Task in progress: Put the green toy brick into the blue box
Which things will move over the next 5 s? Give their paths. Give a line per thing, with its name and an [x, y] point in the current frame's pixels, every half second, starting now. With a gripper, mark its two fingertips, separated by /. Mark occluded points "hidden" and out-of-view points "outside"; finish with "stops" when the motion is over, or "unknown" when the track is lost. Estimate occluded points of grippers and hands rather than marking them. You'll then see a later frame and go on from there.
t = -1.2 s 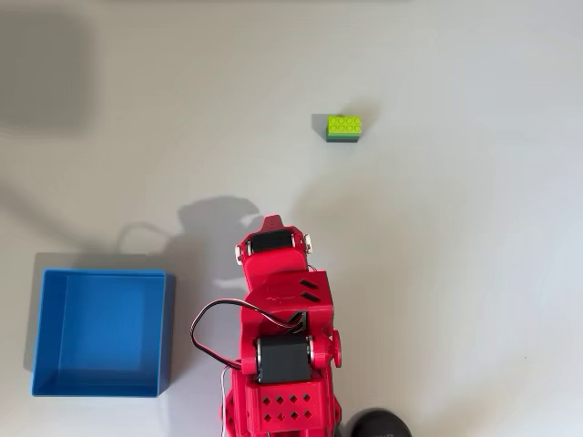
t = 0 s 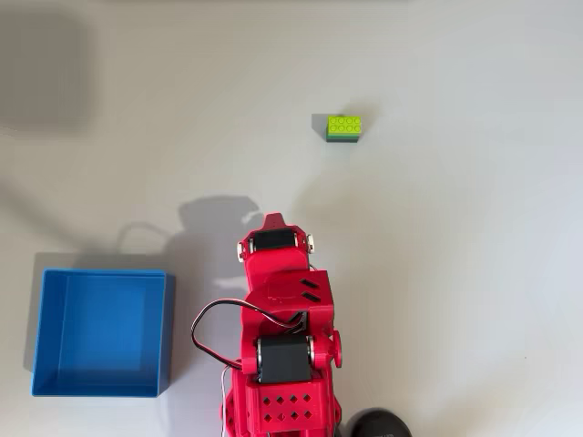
red robot gripper: [273, 216]/[274, 225] [280, 207]/[280, 220] [315, 177]/[313, 210] [343, 110]/[337, 168] [350, 106]/[343, 157] [349, 109]/[343, 152] [347, 113]/[341, 149] [345, 116]/[341, 142] [333, 113]/[329, 136] [267, 129]/[269, 152] [146, 210]/[160, 228]

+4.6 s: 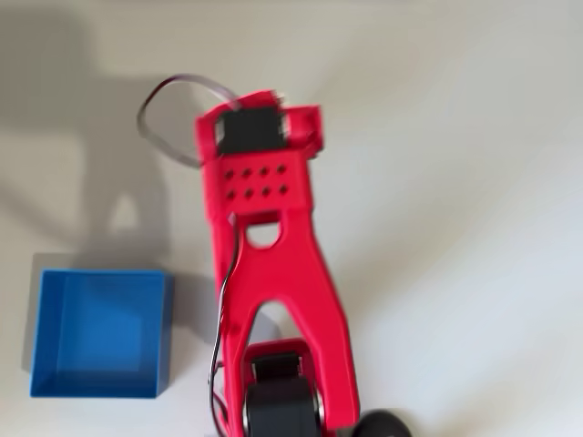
green toy brick: hidden hidden hidden [104, 328] hidden hidden hidden hidden hidden [125, 332] [125, 332]
red robot gripper: [251, 133]/[255, 156] [120, 229]/[137, 246] [104, 282]/[125, 294] [90, 322]/[116, 332] [82, 316]/[125, 327] [74, 310]/[133, 321] [82, 299]/[149, 310] [150, 268]/[192, 279] [217, 236]/[235, 247] [260, 217]/[262, 227] [265, 215]/[266, 224]

